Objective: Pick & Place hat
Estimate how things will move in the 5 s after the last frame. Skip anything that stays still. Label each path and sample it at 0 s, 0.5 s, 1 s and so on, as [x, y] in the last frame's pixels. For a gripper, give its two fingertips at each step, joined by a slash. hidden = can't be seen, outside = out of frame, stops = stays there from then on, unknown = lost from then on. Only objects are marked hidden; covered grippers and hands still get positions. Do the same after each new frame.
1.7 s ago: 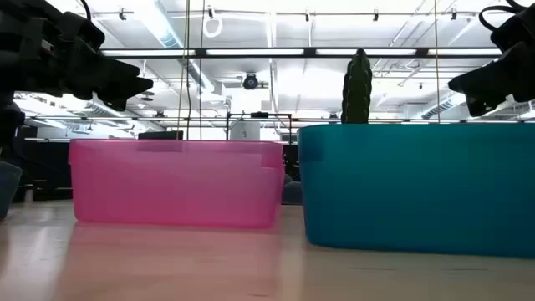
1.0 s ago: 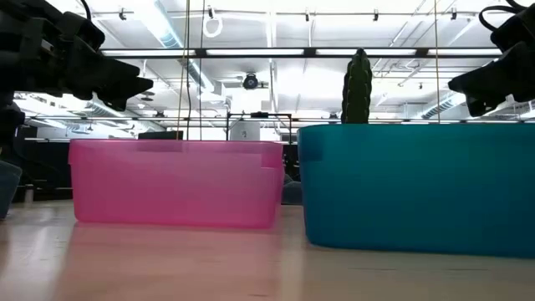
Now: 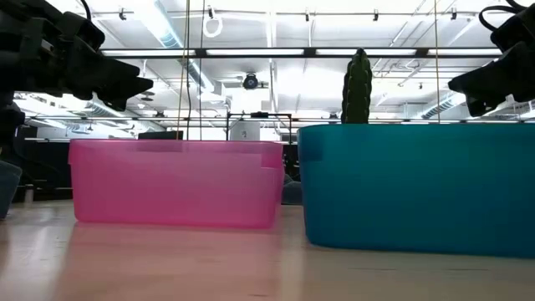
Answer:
teal plastic bin: [420, 189] [420, 189] [420, 189] [420, 189] [420, 189] [420, 190] [421, 191] [422, 192] [426, 198] stops

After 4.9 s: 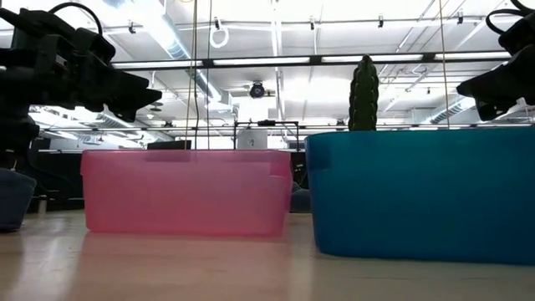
robot's right gripper: [455, 85]/[452, 88] [455, 85]/[452, 88] [455, 85]/[452, 88] [455, 85]/[452, 88] [455, 85]/[452, 88] [455, 85]/[452, 88] [455, 85]/[452, 88] [455, 82]/[452, 84] [456, 8]/[453, 12] outside outside

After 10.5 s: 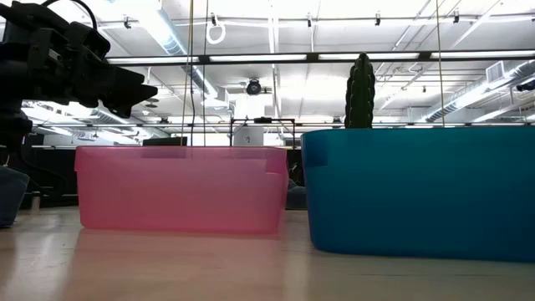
dark brimmed cap: hidden hidden hidden hidden hidden hidden hidden hidden [411, 78] [425, 163] hidden
teal plastic bin: [423, 193] [423, 193] [423, 193] [423, 193] [423, 193] [423, 193] [423, 193] [423, 193] [423, 193] [425, 193] [434, 193]
robot's right gripper: outside outside outside outside outside outside outside outside [405, 52]/[405, 52] [425, 140]/[425, 141] [412, 157]/[403, 159]

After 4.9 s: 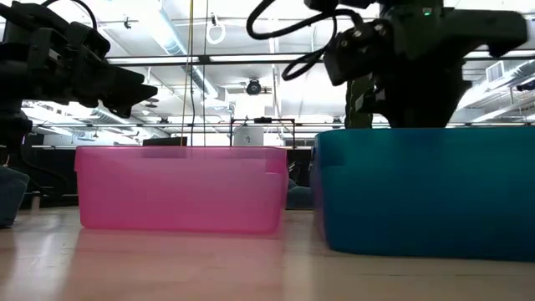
dark rounded cap: hidden hidden hidden hidden hidden hidden [403, 134] [403, 82] [429, 146] hidden hidden
robot's right gripper: [415, 164]/[409, 165] [394, 103]/[388, 111] [371, 123]/[381, 125] [384, 175]/[395, 175] [384, 180]/[390, 180] [397, 170]/[397, 169] [404, 104]/[404, 104] [406, 64]/[406, 64] [411, 96]/[411, 96] [416, 175]/[416, 175] [426, 169]/[414, 170]

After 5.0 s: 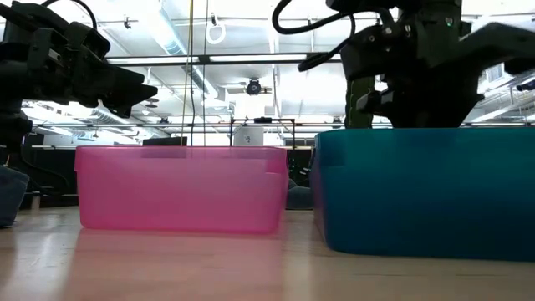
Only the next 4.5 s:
robot's left gripper: [156, 89]/[143, 79] [156, 90]/[143, 79] [156, 89]/[143, 77] [157, 82]/[144, 68] stops
robot's right gripper: [426, 169]/[414, 170] [384, 99]/[365, 108] [314, 70]/[308, 82] [331, 19]/[322, 35] [394, 2]/[383, 18] outside/[422, 11] outside/[447, 8] outside/[453, 18] [470, 15]/[450, 30] [467, 62]/[447, 71]

